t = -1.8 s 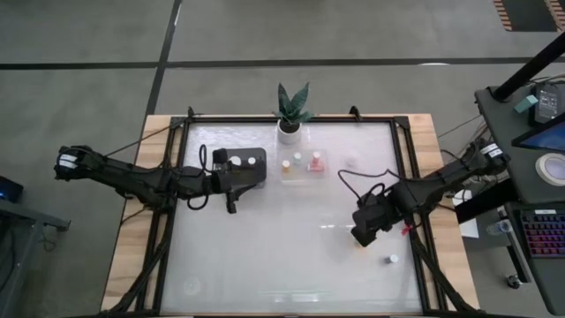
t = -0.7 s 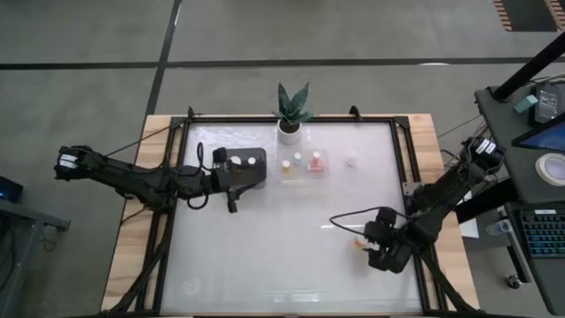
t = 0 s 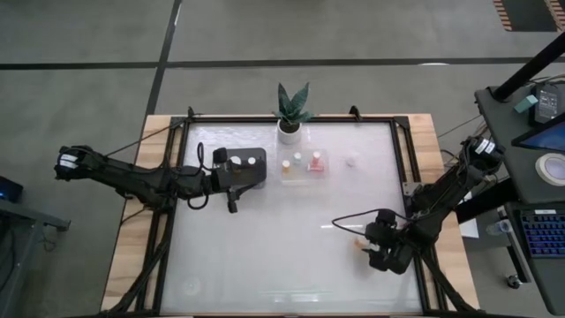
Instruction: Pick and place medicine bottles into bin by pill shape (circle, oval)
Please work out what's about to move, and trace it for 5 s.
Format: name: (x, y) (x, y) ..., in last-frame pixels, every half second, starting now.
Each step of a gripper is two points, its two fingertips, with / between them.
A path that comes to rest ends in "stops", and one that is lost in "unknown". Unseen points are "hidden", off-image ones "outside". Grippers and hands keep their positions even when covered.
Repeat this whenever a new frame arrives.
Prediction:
amber bottle with white cap: (360, 244) (360, 244) (360, 244) (360, 244) (360, 244) hidden (308, 203) (288, 199) (284, 200) stops
robot's left gripper: (255, 167)/(258, 181) (255, 167)/(258, 181) (255, 165)/(258, 179) (255, 164)/(259, 178) (255, 164)/(259, 179) (262, 173)/(265, 187) (276, 185)/(278, 199) (281, 190)/(283, 203) (276, 191)/(279, 207) (280, 191)/(283, 209) (282, 193)/(284, 207)
robot's right gripper: (364, 254)/(366, 235) (364, 256)/(367, 237) (364, 254)/(365, 235) (363, 253)/(364, 238) (360, 252)/(361, 242) (345, 230)/(346, 220) (303, 202)/(303, 192) (285, 204)/(284, 195) (280, 205)/(279, 196) stops

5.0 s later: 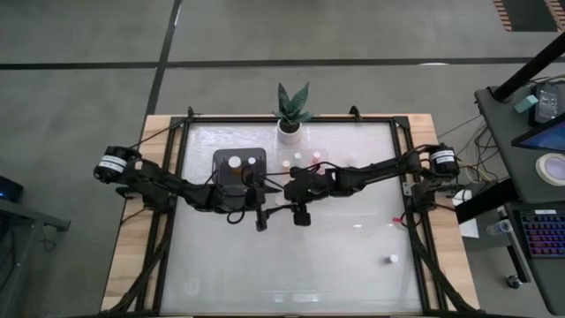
amber bottle with white cap: (282, 201) (270, 192) (259, 183) (245, 175) stops
robot's left gripper: (282, 193)/(284, 207) (282, 193)/(284, 204) (266, 181)/(270, 191) (239, 165)/(246, 173) (242, 164)/(250, 171) (244, 163)/(252, 170) (243, 162)/(253, 170) (248, 159)/(258, 168) (261, 156)/(268, 167) (262, 154)/(268, 166) (262, 150)/(270, 164)
robot's right gripper: (280, 205)/(279, 196) (279, 206)/(279, 195) (289, 205)/(289, 190) (298, 203)/(299, 189) (298, 203)/(298, 190) (298, 203)/(298, 190) (298, 203)/(298, 190) (306, 208)/(305, 194) (309, 225)/(308, 212) (340, 249)/(342, 236) (366, 248)/(374, 236)

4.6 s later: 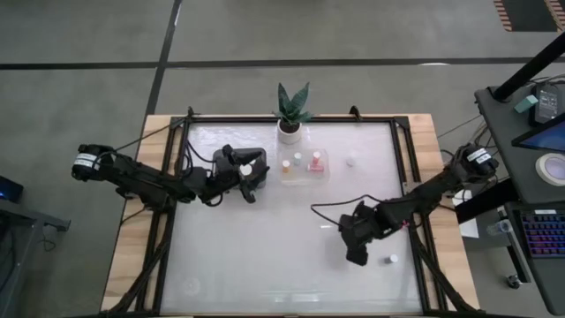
robot's left gripper: (262, 153)/(269, 166) (262, 150)/(270, 165) (261, 157)/(268, 172) (260, 158)/(268, 173) (261, 158)/(268, 173) (261, 158)/(268, 173) (261, 158)/(268, 173) (260, 158)/(268, 173) (245, 150)/(253, 165) (232, 150)/(240, 165) (230, 150)/(238, 165)
robot's right gripper: (348, 251)/(350, 238) (370, 248)/(379, 236) (383, 256)/(395, 248) (395, 267)/(408, 261) (390, 266)/(403, 261) (386, 268)/(398, 264) (390, 266)/(395, 265) (385, 261)/(392, 258) (347, 220)/(353, 217) (305, 173)/(309, 170) (283, 163)/(286, 158)

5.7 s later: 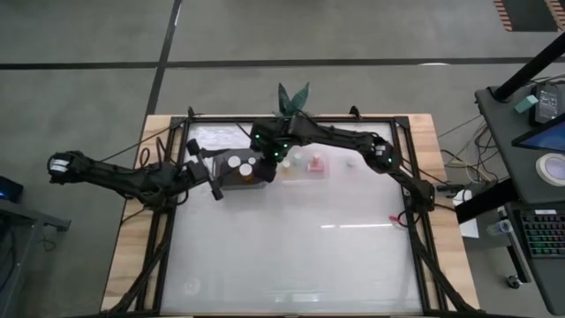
robot's left gripper: (230, 150)/(237, 164) (230, 149)/(237, 164) (230, 150)/(237, 165) (232, 154)/(239, 168) (239, 144)/(247, 160) (252, 135)/(260, 150) (246, 104)/(255, 118) (243, 90)/(253, 103) (239, 84)/(249, 97) (240, 87)/(250, 100) (240, 89)/(250, 102)
robot's right gripper: (263, 167)/(265, 162) (259, 171)/(262, 165) (263, 170)/(265, 162) (291, 161)/(292, 155) (311, 155)/(313, 149) (316, 149)/(318, 142) (332, 120)/(335, 114) (340, 113)/(343, 108) (339, 121)/(343, 119) (346, 148)/(351, 146) (346, 148)/(356, 144)

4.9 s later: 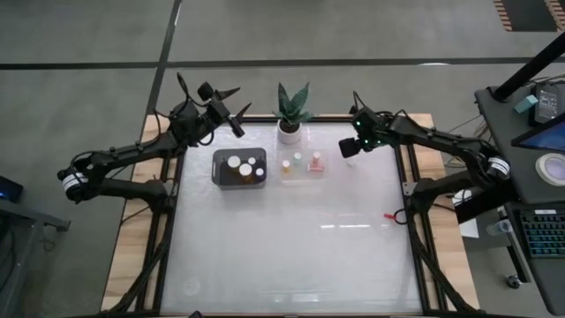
white medicine bottle: (351, 161) hidden hidden hidden (325, 143) (334, 114) (345, 93) (359, 122) (310, 121) hidden hidden
robot's left gripper: (240, 89)/(250, 102) (240, 89)/(250, 102) (240, 89)/(250, 102) (242, 92)/(252, 104) (252, 103)/(260, 117) (258, 113)/(265, 128) (259, 116)/(265, 131) (259, 116)/(265, 131) (259, 117)/(265, 132) stops
robot's right gripper: (347, 147)/(356, 144) (345, 156)/(357, 151) (348, 156)/(353, 154) (338, 148)/(342, 145) (333, 143)/(329, 137) (345, 110)/(340, 104) (357, 93)/(350, 89) (376, 123)/(366, 116) (315, 119)/(315, 115) (319, 135)/(322, 130) (307, 154)/(310, 149)

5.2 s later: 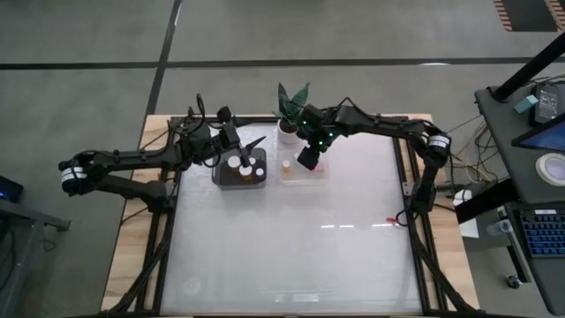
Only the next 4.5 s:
robot's left gripper: (259, 120)/(265, 135) (259, 121)/(265, 135) (259, 121)/(265, 135) (259, 121)/(265, 135) (259, 122)/(265, 136) (263, 135)/(268, 151) (244, 140)/(248, 156) (236, 154)/(237, 163) (233, 162)/(233, 162) (231, 165)/(231, 165)
robot's right gripper: (304, 157)/(307, 152) (297, 166)/(300, 160) (295, 168)/(298, 163) (293, 169)/(298, 161) (294, 163)/(298, 155) (301, 157)/(302, 146) (319, 156)/(320, 143) (338, 164)/(339, 151) (349, 171)/(349, 159) (356, 176)/(356, 164)

